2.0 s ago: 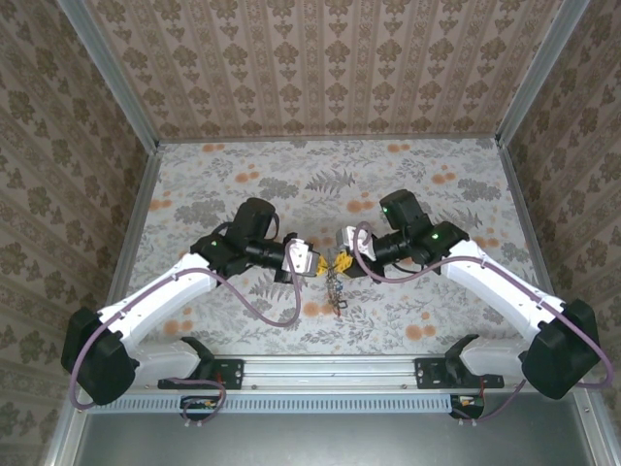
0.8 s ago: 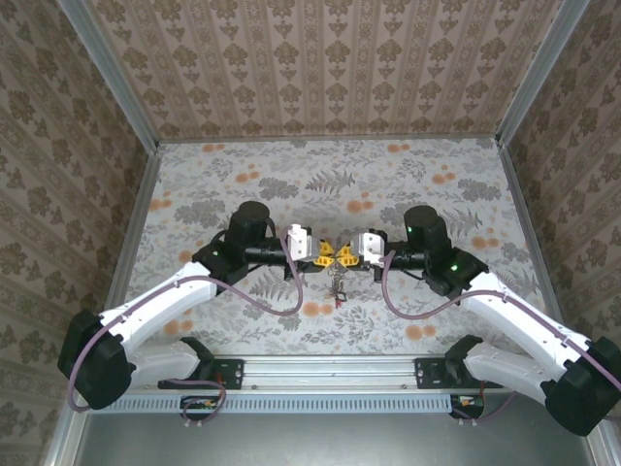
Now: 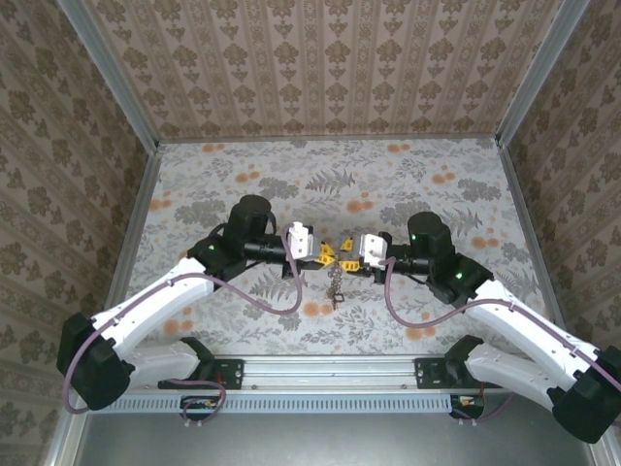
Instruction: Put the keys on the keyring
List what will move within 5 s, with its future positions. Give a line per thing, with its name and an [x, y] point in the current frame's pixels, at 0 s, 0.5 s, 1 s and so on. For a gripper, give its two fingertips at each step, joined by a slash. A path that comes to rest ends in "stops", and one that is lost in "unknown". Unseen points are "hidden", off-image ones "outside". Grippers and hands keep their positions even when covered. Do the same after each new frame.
metal keyring plate with tagged keys: [336, 280] [336, 281] [334, 278] [333, 276] [329, 273] [325, 270] [327, 273] [326, 276] [322, 275] [318, 272] [321, 268]
key with blue tag: [336, 269] [336, 270] [335, 268] [334, 267] [332, 263] [330, 260] [330, 263] [328, 266] [324, 265] [320, 262] [321, 257]
robot's left gripper: [334, 259]/[334, 259] [331, 262]/[331, 262] [332, 262]/[332, 262] [331, 254]/[331, 262] [329, 248]/[329, 249] [326, 249]/[326, 249] [326, 253]/[326, 253] [323, 258]/[323, 258] [323, 258]/[323, 258] [315, 249]/[316, 258] [317, 246]/[317, 246]
robot's right gripper: [339, 261]/[341, 250] [338, 263]/[339, 250] [336, 262]/[336, 261] [333, 255]/[333, 254] [333, 247]/[333, 246] [334, 253]/[337, 240] [329, 256]/[331, 246] [325, 259]/[326, 250] [327, 260]/[327, 259] [322, 251]/[322, 250] [321, 245]/[321, 244]

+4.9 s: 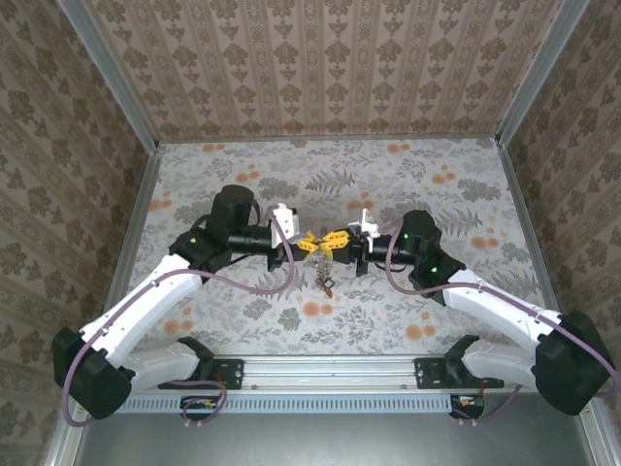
metal keyring plate with tagged keys: [323, 266] [314, 274] [312, 280] [310, 282] [311, 281] [313, 279] [314, 278] [314, 277] [313, 277] [313, 276] [316, 270]
key with blue tag: [322, 255] [318, 264] [318, 269] [316, 271] [315, 270] [314, 268] [313, 267] [313, 266] [313, 266] [312, 263] [313, 256]
robot's left gripper: [317, 245]/[318, 248] [312, 253]/[312, 253] [313, 264]/[313, 264] [310, 262]/[311, 263] [303, 268]/[303, 272] [299, 254]/[300, 263] [307, 252]/[307, 261] [308, 256]/[309, 267] [307, 254]/[308, 264] [307, 255]/[307, 255] [308, 246]/[308, 249]
robot's right gripper: [321, 245]/[321, 244] [323, 260]/[323, 251] [320, 268]/[320, 256] [315, 262]/[316, 261] [316, 256]/[316, 255] [315, 256]/[315, 255] [315, 259]/[315, 258] [315, 258]/[315, 257] [313, 258]/[314, 257] [313, 253]/[313, 252] [313, 243]/[314, 242]

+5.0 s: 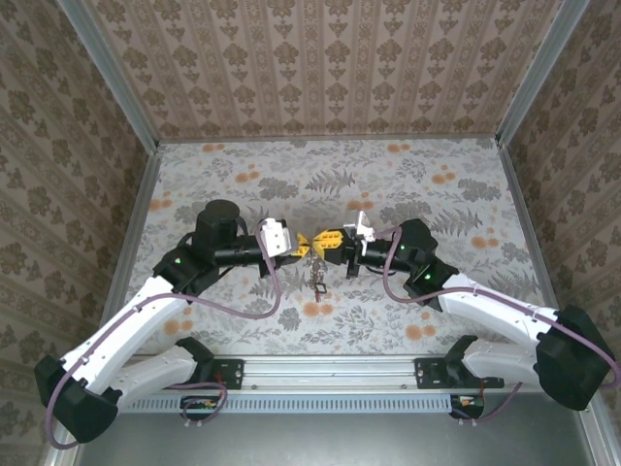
metal keyring plate with tagged keys: [316, 270] [318, 266] [315, 269] [311, 269] [308, 268] [308, 268] [308, 267] [304, 272] stops
robot's left gripper: [308, 246]/[308, 249] [306, 243]/[308, 253] [304, 241]/[307, 251] [306, 237]/[308, 248] [304, 245]/[305, 251] [303, 242]/[305, 251] [303, 243]/[305, 247] [299, 249]/[299, 249] [295, 257]/[295, 258] stops
robot's right gripper: [313, 242]/[314, 241] [314, 235]/[315, 234] [314, 244]/[314, 243] [313, 245]/[313, 244] [310, 245]/[310, 244] [308, 244]/[308, 243] [305, 243]/[305, 242] [309, 255]/[310, 248] [308, 263]/[310, 249] [302, 258]/[303, 256] [305, 256]/[305, 255]

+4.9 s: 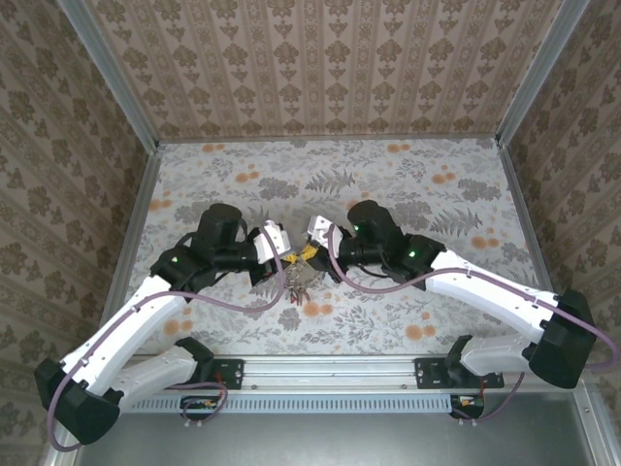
robot's left gripper: [295, 257]/[295, 257] [299, 258]/[299, 258] [295, 243]/[298, 256] [293, 250]/[296, 263] [296, 254]/[301, 272] [302, 254]/[304, 269] [302, 262]/[303, 269] [304, 264]/[305, 274] [303, 258]/[306, 276] [303, 261]/[304, 267] [298, 262]/[298, 262]

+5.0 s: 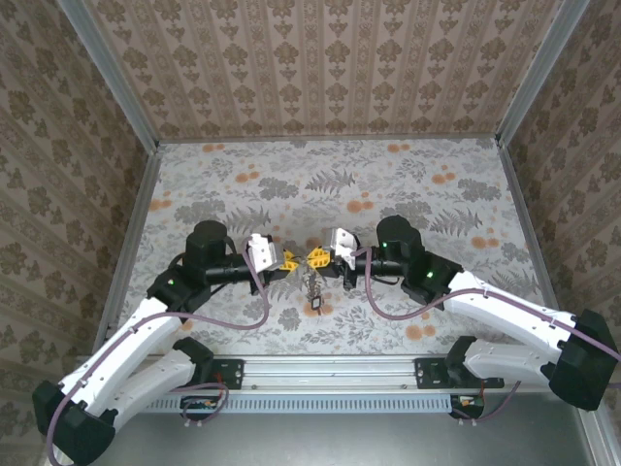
metal keyring plate with tagged keys: [306, 280] [297, 284] [297, 274] [299, 226] [311, 212] [327, 199] [324, 207] [320, 215] [304, 226] [293, 232] [293, 232]
key with blue tag: [310, 269] [306, 273] [323, 282] [311, 245] [316, 239] [322, 234] [326, 236] [330, 239] [328, 242] stops
robot's left gripper: [297, 263]/[297, 263] [293, 266]/[293, 266] [277, 253]/[277, 253] [269, 190]/[269, 190] [277, 175]/[277, 175] [312, 159]/[312, 159] [326, 168]/[326, 168] [285, 192]/[285, 192] [258, 222]/[257, 224] [229, 204]/[232, 210] [175, 183]/[212, 193]
robot's right gripper: [307, 262]/[308, 261] [303, 266]/[303, 265] [313, 263]/[316, 249] [331, 252]/[356, 220] [360, 236]/[394, 213] [376, 235]/[412, 216] [387, 232]/[424, 217] [381, 236]/[417, 220] [373, 236]/[406, 220] [383, 227]/[419, 212] [433, 189]/[477, 183]

